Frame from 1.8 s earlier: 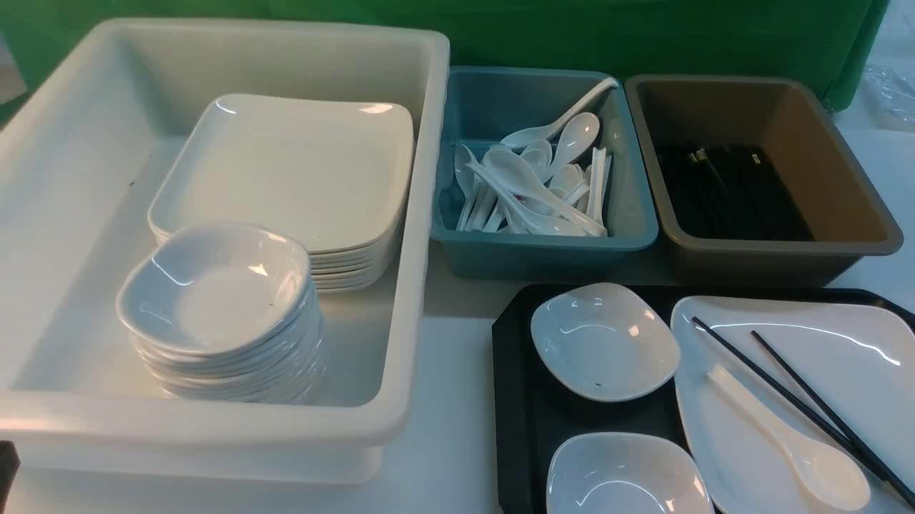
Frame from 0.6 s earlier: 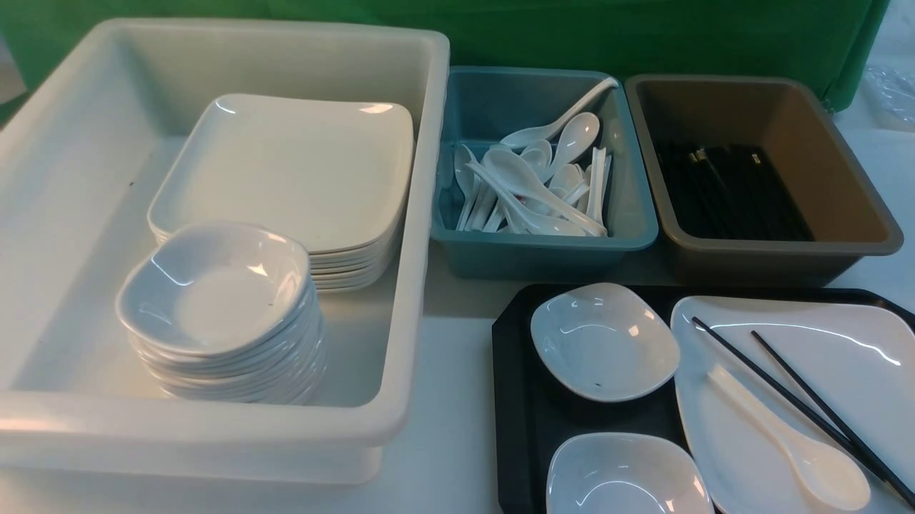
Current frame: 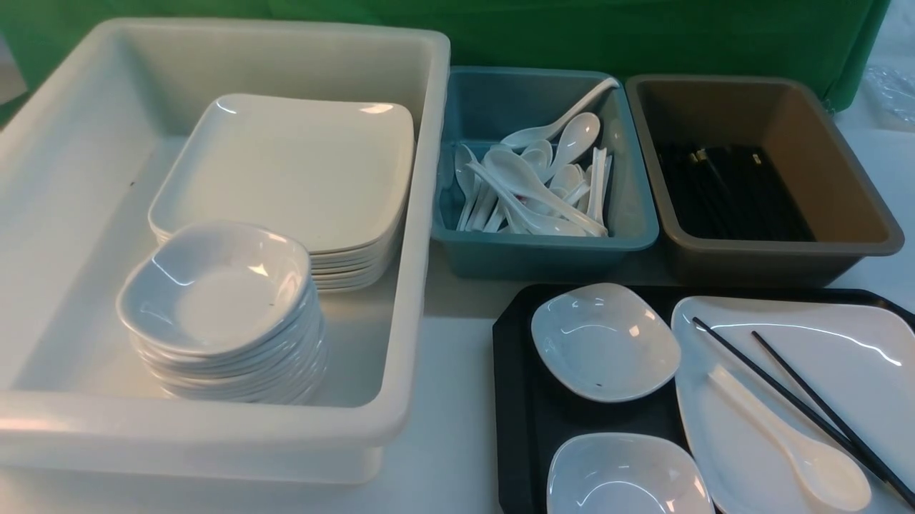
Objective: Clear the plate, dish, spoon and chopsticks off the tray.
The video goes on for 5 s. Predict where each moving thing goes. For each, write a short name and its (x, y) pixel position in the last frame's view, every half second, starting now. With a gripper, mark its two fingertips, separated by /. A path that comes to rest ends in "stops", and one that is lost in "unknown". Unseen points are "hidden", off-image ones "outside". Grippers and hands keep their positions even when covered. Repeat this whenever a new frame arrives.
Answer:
white soup spoon: (801, 448) (801, 448) (801, 448) (801, 448) (801, 448) (790, 449) (751, 259) (633, 140) (559, 152) (541, 162) (539, 167)
robot's left gripper: outside (107, 262)/(107, 262) (337, 257)/(337, 257) (544, 350)/(544, 350) (573, 341)/(573, 341) (612, 300)/(612, 300) (603, 157)/(603, 157) outside (486, 55)/(486, 55) (660, 304)/(660, 304) (682, 375)/(682, 375)
robot's right gripper: outside outside (867, 399)/(879, 393) (755, 402)/(793, 383) (722, 410)/(756, 392) (730, 404)/(738, 400) (735, 235)/(743, 233) (628, 20)/(637, 21) (568, 123)/(613, 116) (814, 308)/(833, 304) (804, 418)/(860, 397)

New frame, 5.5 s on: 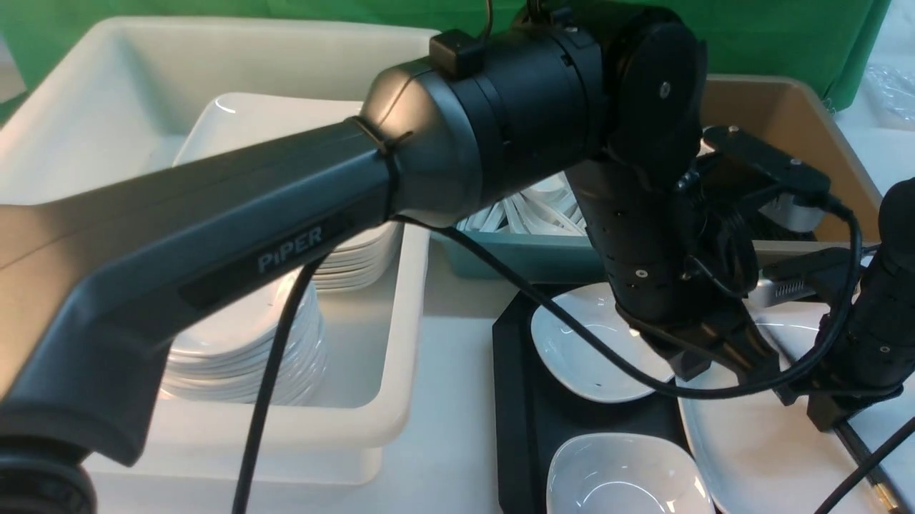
black chopstick: (821, 410) (824, 391) (799, 362) (764, 331) (758, 252) (761, 177) (762, 131) hidden hidden (732, 194) (732, 194)
black chopstick: (842, 424) (842, 408) (825, 382) (801, 357) (791, 280) (779, 199) (764, 153) (745, 166) (727, 179) (718, 186) (718, 186)
robot's left gripper: (694, 363)/(694, 364) (710, 339)/(710, 339) (710, 337)/(710, 337) (649, 242)/(649, 242) (661, 208)/(661, 208) (696, 83)/(696, 83) (690, 104)/(690, 104) (686, 105)/(686, 105) (537, 151)/(537, 151) (458, 266)/(458, 266) (434, 288)/(434, 288)
robot's right gripper: (817, 420)/(829, 416) (820, 391)/(828, 388) (785, 368)/(792, 366) (737, 324)/(743, 324) (728, 261)/(734, 261) (747, 140)/(753, 142) (752, 108)/(756, 112) (747, 105)/(778, 128) (770, 110)/(776, 110) outside/(630, 504) outside

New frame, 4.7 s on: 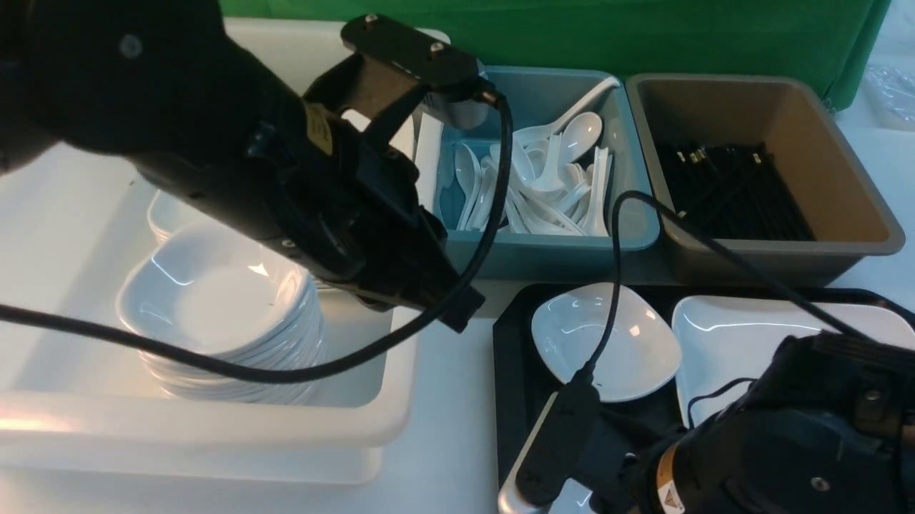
small white dish: (628, 488) (626, 484) (625, 478) (625, 475) (625, 475) (625, 475) (625, 475) (625, 475) (628, 477) (603, 379) (579, 281)
robot's left gripper: (439, 285)/(439, 285) (434, 288)/(434, 288) (434, 288)/(434, 288) (437, 280)/(437, 280) (451, 263)/(451, 263) (540, 353)/(540, 353) (571, 411)/(585, 427) (558, 415)/(594, 454) (572, 440)/(590, 458) (590, 410)/(594, 413) (582, 331)/(585, 333)
robot's right gripper: outside outside outside outside (729, 495)/(752, 468) outside outside outside outside (840, 485)/(842, 483) (839, 397)/(840, 395)

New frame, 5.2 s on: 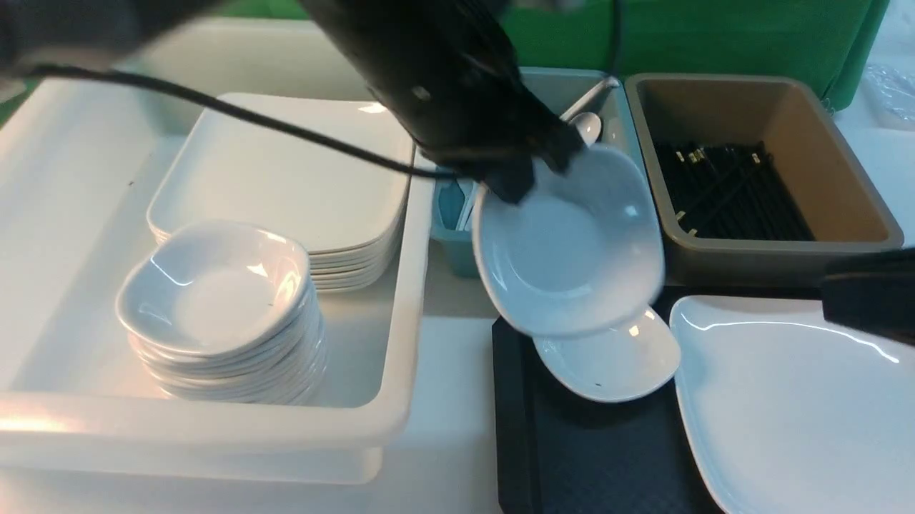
small white dish: (569, 241) (221, 182) (188, 246) (212, 280) stops
small white dish with specks: (605, 341) (605, 341) (605, 341) (605, 341) (605, 341) (605, 341) (600, 335) (595, 328) (590, 321) (543, 206) (443, 102)
robot's left gripper: (514, 181)/(518, 183) (89, 129)/(93, 129) (129, 241)/(134, 240) (35, 195)/(100, 189) (371, 143)/(372, 144) (616, 341)/(623, 351) (604, 349)/(631, 406) (602, 366)/(620, 410) (613, 360)/(616, 367) (631, 286)/(633, 289) (503, 35)/(505, 39)
robot's right gripper: (832, 288)/(833, 286) (565, 287)/(566, 285) (469, 316)/(471, 314) (566, 263)/(568, 261) (892, 281)/(896, 278) outside outside outside outside (880, 377)/(883, 374) (821, 295)/(823, 292)

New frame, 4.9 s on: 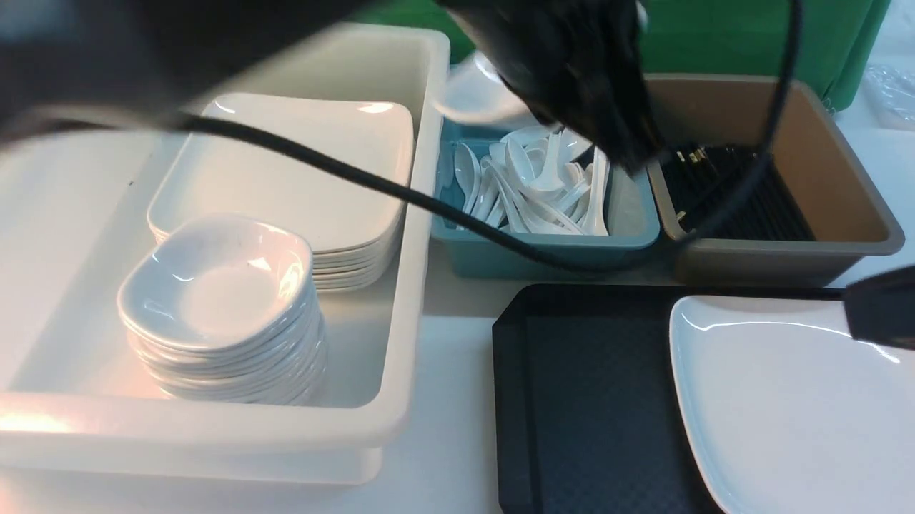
small white dish with specks: (508, 86) (183, 168) (212, 240) (210, 256) (208, 272) stops
robot's left gripper: (581, 92)/(584, 95) (246, 130)/(250, 131) (269, 240)/(273, 242) (247, 243)/(295, 269) (457, 192)/(460, 194) (714, 261)/(717, 262) (690, 322)/(748, 349) (680, 310)/(735, 337) (674, 312)/(728, 337) (689, 320)/(711, 329) (697, 295)/(710, 301)
robot's right gripper: (860, 309)/(862, 307) (637, 322)/(639, 320) (511, 268)/(513, 266) (510, 228)/(513, 226) (858, 173)/(862, 170) outside outside outside outside outside outside

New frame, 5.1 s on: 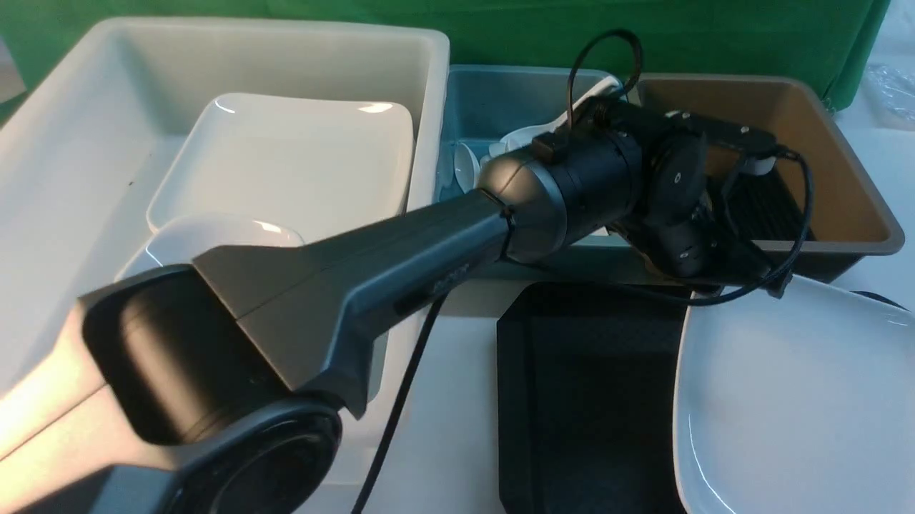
large white square plate: (803, 410) (773, 392) (742, 375) (704, 345) (695, 304) (607, 221) (486, 123) (366, 26) (280, 20) (233, 53) (209, 86)
robot's left gripper: (707, 279)/(717, 283) (715, 232)/(720, 234) (709, 200)/(713, 202) (690, 170)/(693, 173) (685, 125)/(689, 128) (622, 32)/(627, 34) outside outside outside (65, 28)/(68, 25) (86, 75)/(89, 72)
robot's right gripper: outside outside outside outside outside outside (888, 215)/(891, 213) (736, 135)/(738, 133) (584, 166)/(587, 164) (560, 86)/(563, 84) (502, 74)/(505, 73)

